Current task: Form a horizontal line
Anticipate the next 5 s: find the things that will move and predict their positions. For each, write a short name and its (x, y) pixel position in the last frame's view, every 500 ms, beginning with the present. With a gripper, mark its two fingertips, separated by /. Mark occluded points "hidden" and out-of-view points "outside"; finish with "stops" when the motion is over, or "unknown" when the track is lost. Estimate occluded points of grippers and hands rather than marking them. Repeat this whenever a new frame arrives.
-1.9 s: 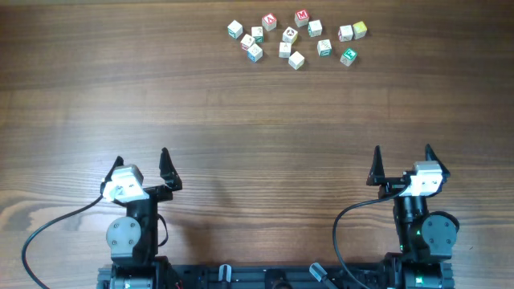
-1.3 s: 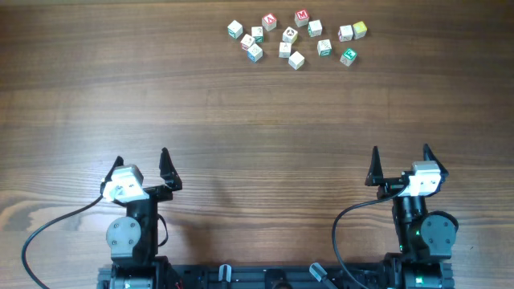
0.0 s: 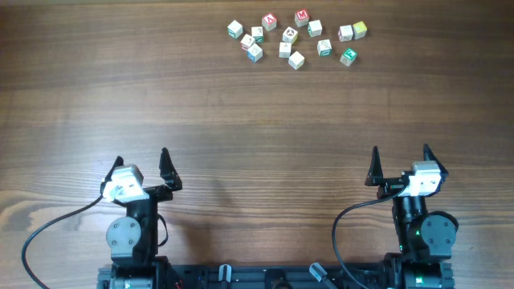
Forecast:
robot's left gripper: (120, 158)/(162, 150) (120, 158)/(162, 150) (120, 158)/(162, 150) (120, 158)/(162, 150) (120, 158)/(162, 150) (119, 158)/(162, 150) (119, 158)/(162, 149) (117, 141)/(165, 143) (103, 136)/(156, 142) (87, 68)/(144, 72) (109, 0)/(159, 3)

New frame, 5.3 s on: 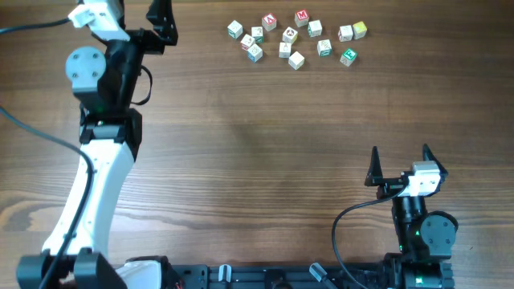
robot's left gripper: outside outside (177, 10)/(213, 8) outside outside (227, 30)/(256, 19) (234, 54)/(260, 44) (231, 48)/(256, 41) (233, 46)/(253, 42) (234, 45)/(248, 42) (228, 40)/(253, 37)

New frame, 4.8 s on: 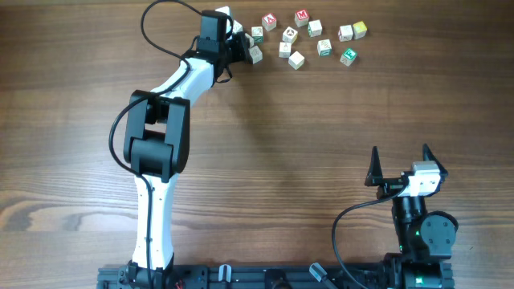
robot's left gripper: (232, 44)/(249, 41) (230, 37)/(251, 39) (232, 31)/(255, 34) (238, 38)/(259, 41) (245, 37)/(255, 39) (236, 32)/(245, 33) (229, 35)/(249, 37) (237, 33)/(255, 35) (239, 39)/(255, 41) (242, 41)/(251, 42) (232, 55)/(248, 57)

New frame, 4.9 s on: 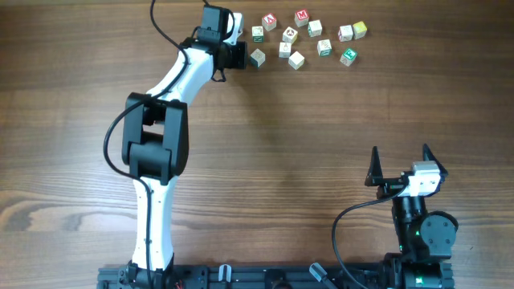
robot's left gripper: (235, 54)/(246, 56) (227, 55)/(247, 57) (226, 56)/(246, 59) (232, 57)/(241, 59) (230, 59)/(238, 60) (247, 63)/(256, 66) (275, 91)/(284, 93) (256, 114)/(264, 113) (259, 115)/(268, 113) stops

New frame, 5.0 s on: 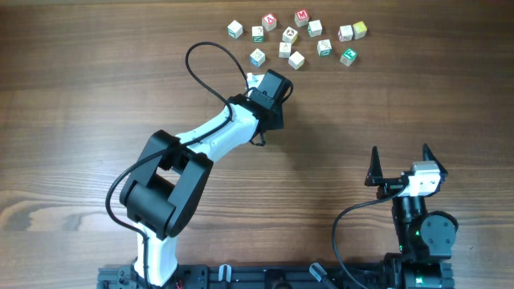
robot's left gripper: (261, 115)/(269, 115) (259, 112)/(268, 111) (259, 111)/(269, 111) (258, 111)/(270, 111) (255, 112)/(273, 111) (251, 112)/(276, 111) (254, 112)/(273, 111) (257, 111)/(270, 111) (259, 111)/(269, 111) (254, 111)/(273, 112) (246, 111)/(281, 112)

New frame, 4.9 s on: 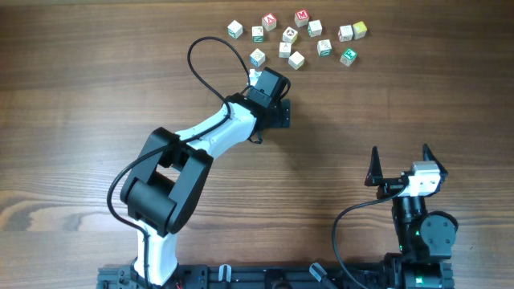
robot's left gripper: (246, 111)/(281, 112) (241, 104)/(279, 106) (191, 126)/(237, 127) (144, 179)/(195, 183) (141, 182)/(192, 185) stops
robot's right gripper: (375, 147)/(422, 145) (375, 147)/(422, 145) (375, 147)/(422, 145) (375, 147)/(422, 145) (375, 147)/(422, 144) (380, 142)/(391, 151) (369, 147)/(382, 147) (361, 125)/(380, 129) (341, 94)/(357, 101) (336, 78)/(350, 87) (334, 46)/(363, 58)

